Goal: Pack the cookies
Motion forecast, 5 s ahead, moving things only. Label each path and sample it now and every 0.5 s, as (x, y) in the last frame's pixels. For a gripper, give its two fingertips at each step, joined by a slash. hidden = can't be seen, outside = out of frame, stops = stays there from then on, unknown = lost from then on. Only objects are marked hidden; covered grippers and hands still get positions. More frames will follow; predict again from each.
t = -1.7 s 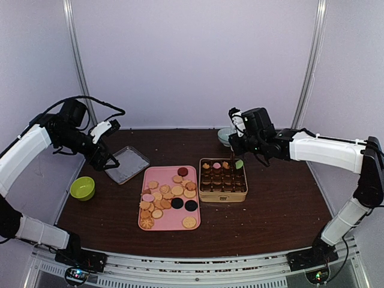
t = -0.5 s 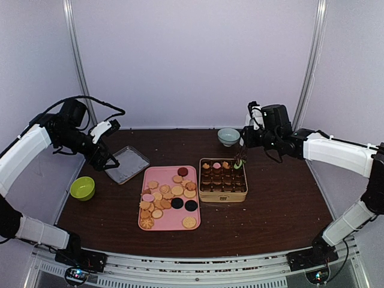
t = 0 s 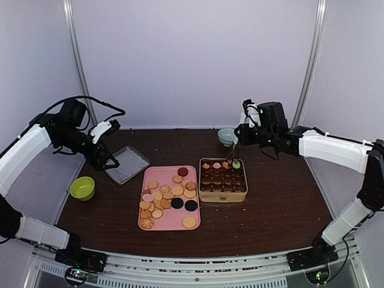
white-handled metal tongs: (238, 139) (242, 142) (236, 142) (232, 145) (231, 146) (228, 146) (229, 147) (231, 147) stops
robot's right gripper: (236, 131)/(243, 131) (240, 135)/(246, 134) (235, 133)/(242, 131) (229, 136)/(237, 133) (226, 134)/(234, 132) (223, 138)/(231, 136) (225, 138)/(232, 136) (228, 137)/(234, 135) (230, 134)/(235, 132) (226, 139)/(231, 136) (227, 140)/(231, 136)

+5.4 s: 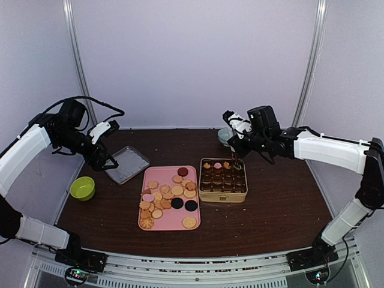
white-handled metal tongs: (233, 145) (219, 142) (189, 151) (135, 179) (134, 181) (133, 184) (131, 188) (128, 188) (130, 191) (131, 190) (144, 177)
robot's left gripper: (107, 151)/(117, 166) (107, 151)/(117, 166) (101, 151)/(112, 164) (101, 155)/(111, 167) (98, 154)/(109, 167) stops
robot's right gripper: (229, 142)/(235, 137) (233, 126)/(240, 122) (178, 148)/(185, 142) (130, 175)/(138, 167) (128, 179)/(135, 172) (129, 184)/(135, 176) (126, 188)/(132, 179) (120, 185)/(127, 177) (125, 191)/(130, 183) (127, 188)/(131, 181) (132, 181)/(136, 174)

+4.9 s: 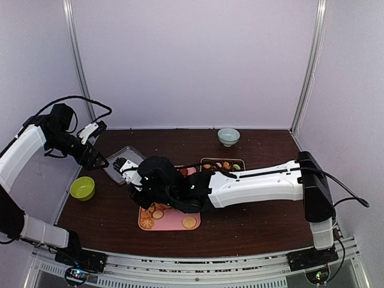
white-handled metal tongs: (134, 188) (174, 146) (212, 138) (210, 142) (208, 146) (207, 144) (196, 146) (156, 171) (152, 184) (152, 188) (156, 181)
small orange flower cookie: hidden (172, 168) (209, 159) (208, 165) (207, 171) (206, 174) (206, 174) hidden hidden hidden hidden
robot's right gripper: (129, 185)/(133, 179) (170, 142)/(176, 137) (208, 132)/(213, 129) (205, 140)/(210, 138) (205, 140)/(210, 137) (205, 138)/(211, 135) (193, 138)/(199, 134) (144, 175)/(150, 168) (146, 185)/(153, 176) (149, 185)/(156, 177) (152, 180)/(157, 174)

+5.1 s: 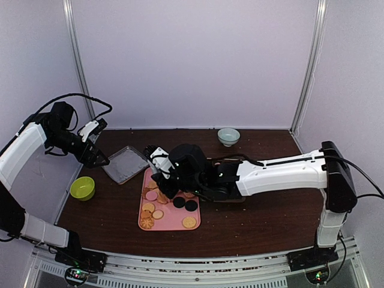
white-handled metal tongs: (157, 179) (159, 179) (158, 181) (157, 184) (156, 186) (179, 162) (199, 146) (211, 148) stops
orange leaf-shaped cookie: (166, 199) (168, 202) (168, 203) (169, 204) (169, 204) (186, 180) (202, 165) (215, 167) stops
robot's right gripper: (153, 176)/(159, 171) (159, 162)/(164, 158) (153, 176)/(160, 169) (151, 182)/(159, 173) (151, 183)/(158, 176) (157, 162)/(165, 155) (201, 139)/(208, 135) (210, 143)/(217, 139) (210, 141)/(218, 137) (209, 143)/(218, 138) (211, 133)/(219, 129)

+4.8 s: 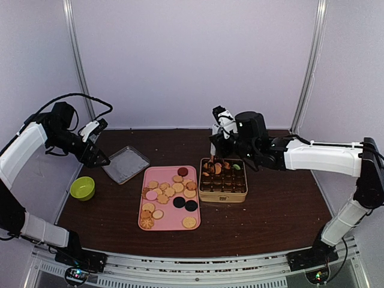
robot's left gripper: (99, 152)/(109, 163) (99, 152)/(109, 163) (101, 154)/(111, 163) (102, 154)/(111, 164) (105, 155)/(113, 164) (148, 147)/(152, 158) (164, 144)/(167, 155) (166, 145)/(168, 157) (195, 144)/(194, 155) (207, 150)/(205, 158) (210, 152)/(208, 158)
robot's right gripper: (211, 138)/(219, 133) (210, 128)/(215, 126) (214, 128)/(219, 126) (215, 128)/(220, 126) (213, 131)/(218, 129) (214, 133)/(219, 130) (217, 125)/(222, 123) (215, 131)/(220, 128) stops

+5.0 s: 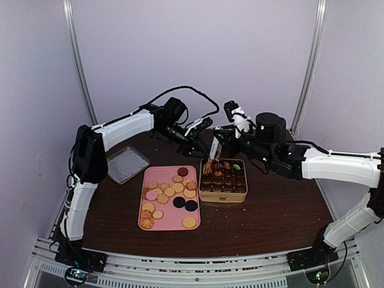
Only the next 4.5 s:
white-handled metal tongs: (214, 150) (213, 145) (208, 148) (203, 148) (197, 148) (195, 148) (193, 148) (191, 148) (194, 152) (195, 156)
robot's left gripper: (209, 153)/(208, 158) (199, 163)/(197, 167) (192, 161)/(186, 169) (190, 171)/(188, 175) (186, 175)/(186, 176) (181, 175)/(181, 175) (179, 176)/(179, 176) (178, 176)/(178, 176) (178, 174)/(177, 175) (171, 153)/(168, 162)
robot's right gripper: (214, 132)/(219, 129) (220, 117)/(225, 115) (216, 120)/(220, 117) (210, 118)/(214, 116) (207, 121)/(219, 115) (201, 140)/(206, 135) (188, 140)/(191, 138) (187, 142)/(189, 141) (186, 144)/(187, 142) (186, 150)/(190, 146)

